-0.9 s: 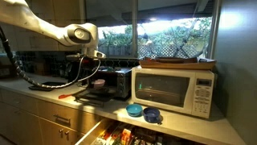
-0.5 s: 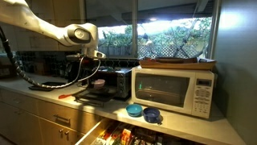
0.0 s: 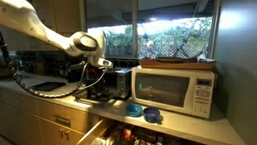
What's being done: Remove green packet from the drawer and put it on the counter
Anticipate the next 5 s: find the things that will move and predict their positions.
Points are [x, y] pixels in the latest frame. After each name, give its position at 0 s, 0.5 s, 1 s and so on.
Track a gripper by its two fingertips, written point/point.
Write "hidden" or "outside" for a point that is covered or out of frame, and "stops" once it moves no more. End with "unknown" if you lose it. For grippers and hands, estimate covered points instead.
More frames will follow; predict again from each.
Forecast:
gripper: [97, 100]/[89, 98] [100, 118]/[90, 117] [109, 116]/[100, 115] [109, 139]/[100, 132] [115, 135]/[105, 129] [114, 132]/[102, 126] [115, 135]/[103, 129] [120, 143]/[108, 139] [121, 141]/[112, 137] [118, 143]/[116, 143] [116, 141]/[116, 141]

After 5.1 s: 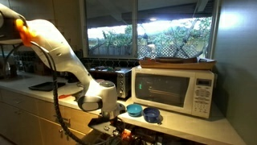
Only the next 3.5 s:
green packet: hidden [106, 129] [110, 111] [115, 94] [116, 98] [118, 103] [118, 105] [118, 106]
gripper: [113, 138]/[113, 138] [105, 124]/[105, 124] [104, 109]/[103, 109] [112, 89]/[112, 89] [115, 93]/[115, 93] [116, 98]/[116, 98] [118, 101]/[117, 101] [120, 95]/[114, 94]

